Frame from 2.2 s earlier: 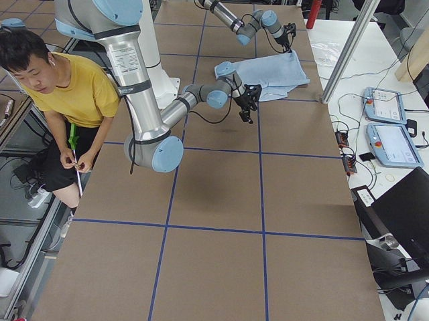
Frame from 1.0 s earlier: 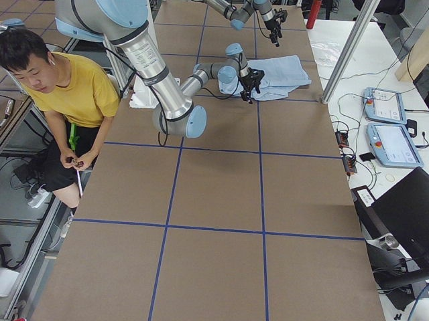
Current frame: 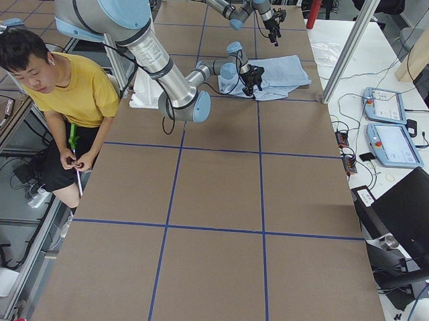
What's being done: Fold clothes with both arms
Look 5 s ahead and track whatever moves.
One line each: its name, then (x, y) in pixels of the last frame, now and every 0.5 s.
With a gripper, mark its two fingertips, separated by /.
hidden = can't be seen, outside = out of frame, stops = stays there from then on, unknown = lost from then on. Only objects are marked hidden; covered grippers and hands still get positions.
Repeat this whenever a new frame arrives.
light blue shirt: (265, 78) (265, 78) (265, 78) (260, 84) (254, 92) (251, 96) stops
robot's right gripper: (261, 92)/(255, 99) (260, 93)/(255, 99) (257, 96)/(257, 96) (249, 96)/(248, 96) (239, 108)/(238, 108) (240, 103)/(237, 108) (231, 91)/(230, 101) (216, 94)/(219, 101) (214, 98)/(217, 101) (216, 99)/(216, 100) (218, 100)/(218, 100)

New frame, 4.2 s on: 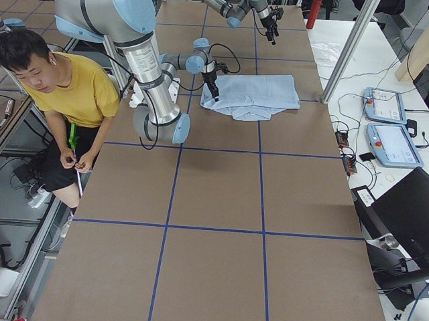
robot's left gripper: (277, 37)/(274, 45) (277, 37)/(274, 45) (277, 37)/(274, 45) (277, 37)/(274, 45) (277, 38)/(274, 45) (275, 39)/(272, 46) (257, 44)/(254, 47) (235, 59)/(233, 62) (222, 69)/(220, 75) (215, 74)/(213, 80) (213, 77)/(211, 82)
robot's right gripper: (215, 98)/(217, 101) (216, 100)/(216, 100) (220, 102)/(220, 102) (215, 114)/(215, 114) (215, 114)/(215, 115) (229, 98)/(229, 107) (237, 89)/(235, 101) (236, 92)/(233, 106) (235, 95)/(233, 109) stops

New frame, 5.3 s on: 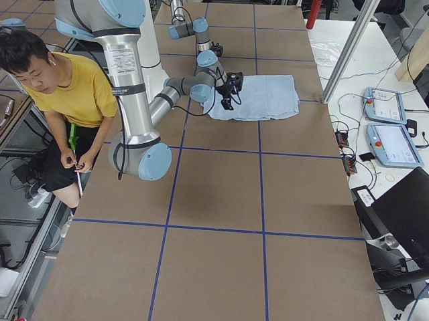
light blue shirt: (251, 98) (250, 97) (250, 97) (250, 97) (250, 97) (249, 97) (250, 96) (251, 96) (238, 93) (221, 90) (227, 91)
robot's left gripper: (212, 78)/(211, 80) (211, 76)/(211, 76) (211, 76)/(211, 76) (211, 76)/(211, 76) (212, 75)/(212, 75) (212, 75)/(212, 75) (212, 75)/(212, 75) (211, 74)/(211, 74) (204, 63)/(204, 63) (195, 48)/(195, 48) (212, 55)/(212, 55)
robot's right gripper: (235, 95)/(232, 110) (233, 95)/(230, 109) (218, 94)/(210, 105) (210, 99)/(201, 106) (208, 98)/(198, 105) (208, 97)/(199, 103) (207, 99)/(204, 101) (209, 99)/(209, 99) (203, 86)/(203, 86) (194, 76)/(194, 76) (218, 74)/(218, 74)

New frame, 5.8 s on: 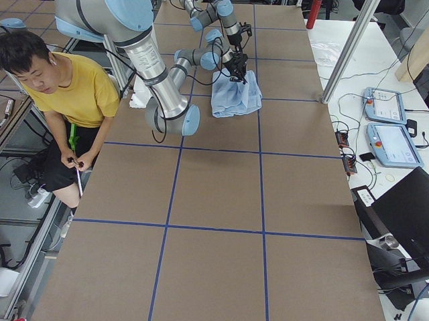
robot's left gripper: (244, 63)/(244, 63) (254, 70)/(254, 70) (257, 70)/(257, 72) (257, 62)/(257, 70) (251, 67)/(249, 75) (248, 70)/(246, 78) (258, 69)/(256, 77) (273, 65)/(272, 74) (272, 61)/(271, 69) (263, 43)/(259, 52) (253, 13)/(246, 20)
robot's right gripper: (247, 85)/(247, 85) (254, 89)/(254, 89) (260, 87)/(257, 92) (263, 81)/(257, 92) (261, 84)/(256, 96) (261, 86)/(256, 98) (261, 86)/(256, 99) (260, 88)/(256, 100) (260, 88)/(256, 100) (261, 95)/(257, 108) (269, 127)/(270, 141)

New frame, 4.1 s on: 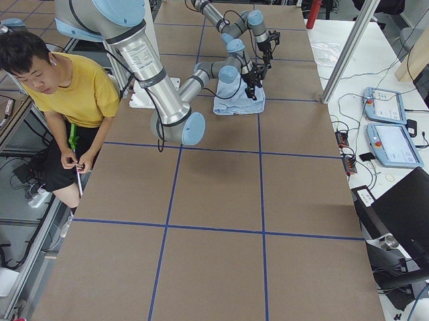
robot's left gripper: (271, 59)/(269, 68) (262, 39)/(258, 48) (252, 9)/(245, 16) outside/(244, 1) outside outside outside/(232, 0) stops
robot's right gripper: (260, 88)/(256, 100) (261, 98)/(258, 110) (269, 133)/(271, 148) (242, 194)/(247, 215) (215, 209)/(215, 233) (213, 200)/(211, 224) (213, 201)/(211, 225) stops

